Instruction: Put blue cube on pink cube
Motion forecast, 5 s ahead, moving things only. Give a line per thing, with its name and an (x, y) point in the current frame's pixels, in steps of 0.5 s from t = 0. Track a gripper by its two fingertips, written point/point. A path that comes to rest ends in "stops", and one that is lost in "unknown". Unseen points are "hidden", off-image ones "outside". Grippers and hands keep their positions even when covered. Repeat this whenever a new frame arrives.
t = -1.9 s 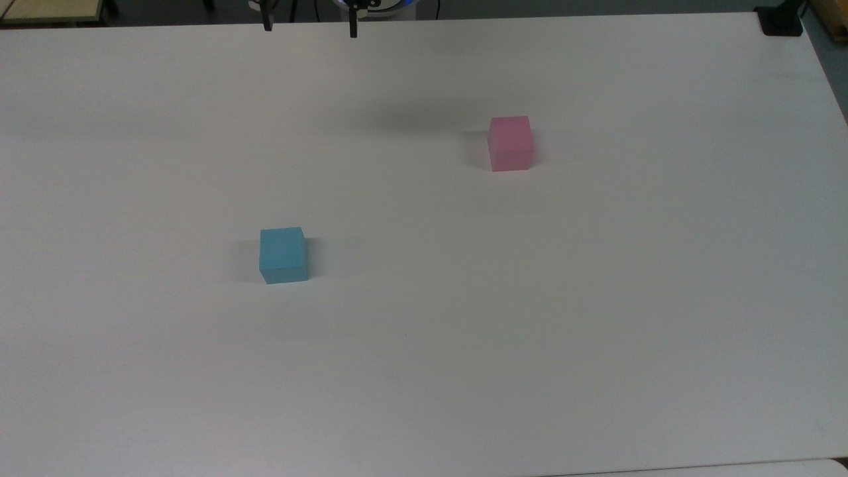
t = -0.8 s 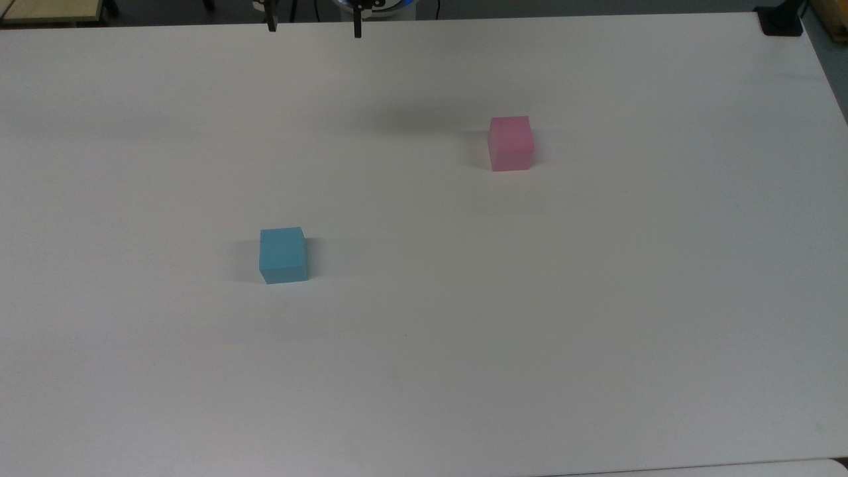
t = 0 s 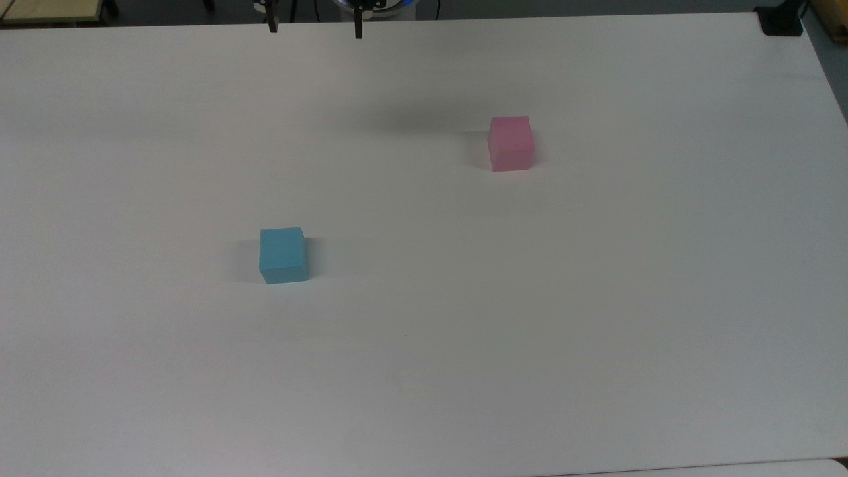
blue cube: (284, 256) (284, 256) (284, 256) (284, 256) (284, 256) (284, 256) (284, 256) (284, 256) (283, 255) (270, 248) (265, 203)
gripper: (279, 33)/(356, 38) (279, 33)/(356, 38) (279, 33)/(356, 38) (279, 37)/(355, 42) (270, 104)/(342, 105) (258, 183)/(324, 184) (252, 228)/(313, 230) (247, 241)/(308, 243) (252, 251)/(306, 253) (253, 254)/(291, 256) (252, 202)/(293, 206)

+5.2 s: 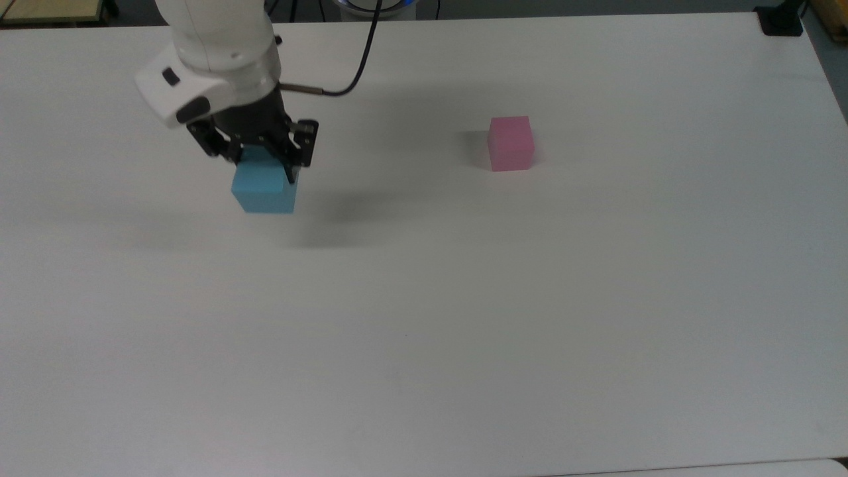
blue cube: (264, 180) (247, 123) (309, 49) (415, 43) (506, 67) (518, 100) (520, 117) stops
gripper: (249, 177)/(290, 181) (231, 117)/(275, 123) (291, 44)/(338, 47) (393, 41)/(438, 38) (484, 69)/(524, 65) (496, 102)/(532, 102) (502, 118)/(535, 118) (504, 116)/(537, 116) (495, 116)/(539, 117) (484, 108)/(539, 113) (399, 64)/(462, 85)

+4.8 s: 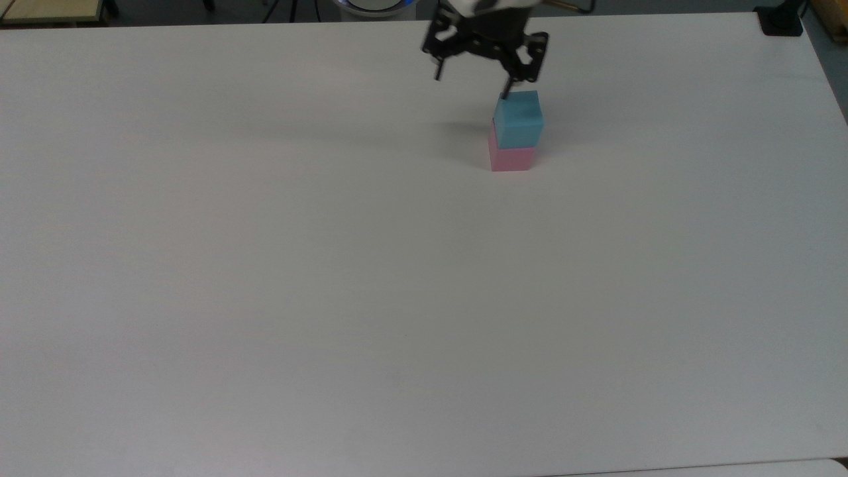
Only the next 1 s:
gripper: (437, 78)/(499, 95) (293, 35)/(366, 49) (214, 22)/(293, 28)

